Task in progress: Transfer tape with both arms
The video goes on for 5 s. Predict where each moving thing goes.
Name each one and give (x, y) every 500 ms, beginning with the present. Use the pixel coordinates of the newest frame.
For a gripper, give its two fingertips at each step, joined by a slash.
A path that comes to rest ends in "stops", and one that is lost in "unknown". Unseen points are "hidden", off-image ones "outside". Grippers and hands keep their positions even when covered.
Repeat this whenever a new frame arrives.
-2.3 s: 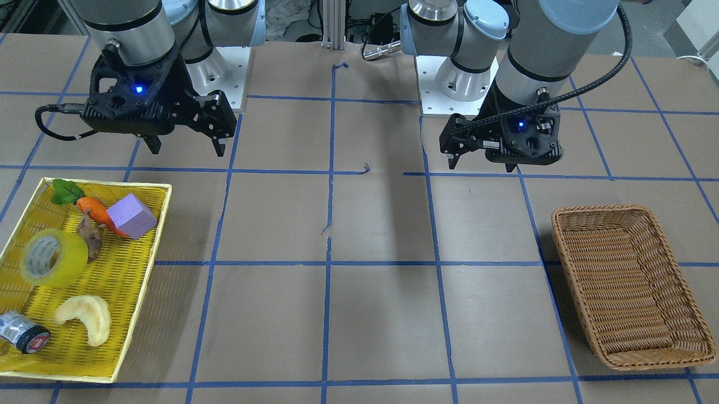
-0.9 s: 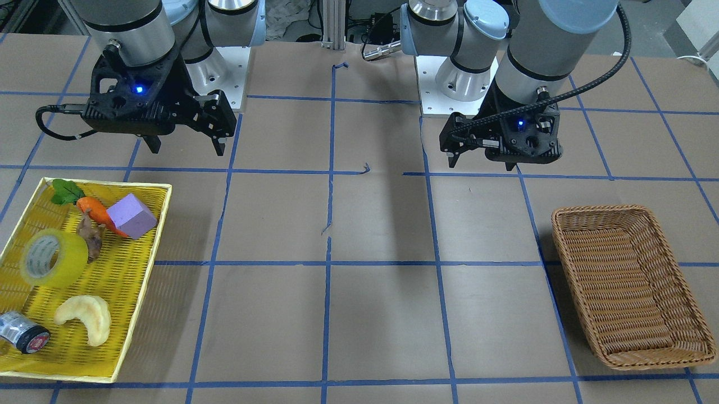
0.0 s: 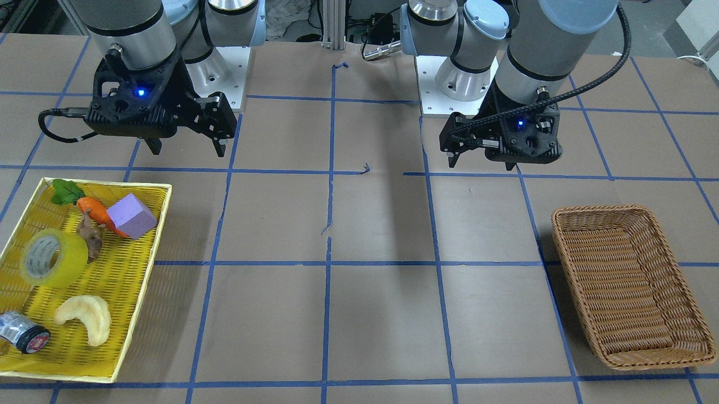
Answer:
yellow tape roll: (54, 258) (54, 258) (54, 258) (54, 258) (54, 258) (54, 258) (53, 257) (51, 255) (108, 264) (164, 272) (215, 274)
robot's right gripper: (221, 151)/(163, 149) (218, 153)/(159, 150) (161, 164)/(104, 158) (94, 193)/(40, 197) (78, 226)/(29, 239) (87, 239)/(46, 252) (84, 241)/(57, 249) (73, 242)/(62, 245) (67, 245)/(55, 248) (175, 254)/(162, 257) (283, 259)/(272, 262)

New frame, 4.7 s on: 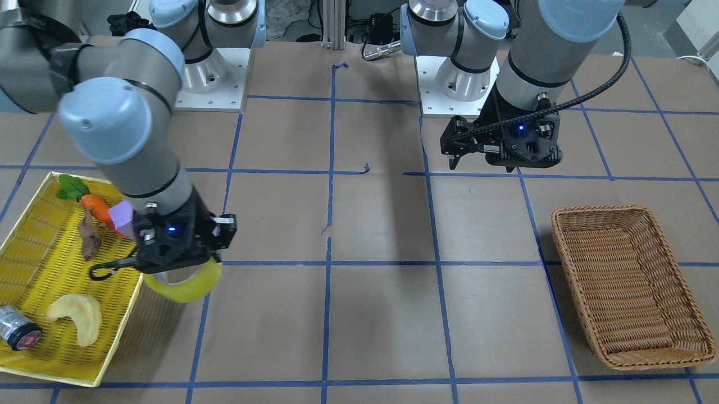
yellow tape roll: (182, 275) (231, 273) (280, 272) (325, 270) (325, 270) (325, 270) (325, 270) (325, 270) (335, 269) (349, 266) (362, 263)
robot's left gripper: (504, 168)/(453, 166) (507, 169)/(456, 167) (512, 170)/(461, 168) (527, 174)/(476, 171) (522, 174)/(471, 172) (470, 186)/(421, 186) (404, 233)/(359, 233) (373, 257)/(332, 256) (360, 256)/(325, 254) (352, 257)/(338, 256) (398, 262)/(388, 262)
robot's right gripper: (214, 256)/(201, 259) (306, 260)/(295, 263) (345, 258)/(336, 262) (354, 254)/(338, 260) (342, 232)/(297, 246) (245, 185)/(189, 189) (205, 159)/(145, 158) stops

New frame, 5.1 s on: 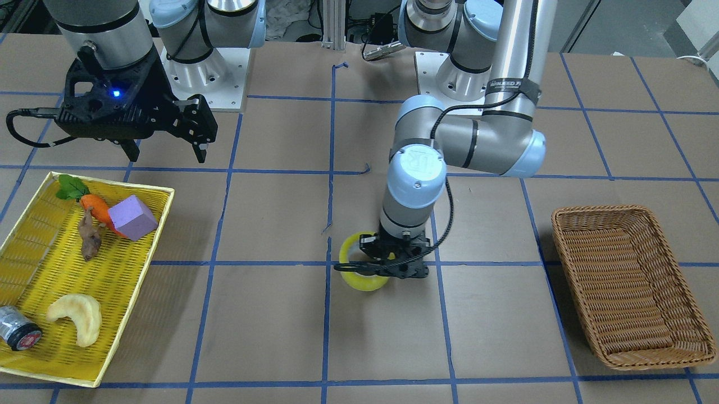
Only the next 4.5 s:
yellow tape roll: (365, 263) (478, 258) (556, 251) (628, 245) (626, 257) (624, 270) stops
robot's left gripper: (417, 263)/(407, 263) (542, 262)/(531, 262) (635, 240)/(624, 240) (654, 245)/(644, 246) (653, 270)/(640, 271) (663, 264)/(620, 269) (584, 223)/(538, 230) (509, 173)/(460, 175) (491, 158)/(441, 156) (486, 155)/(436, 153)

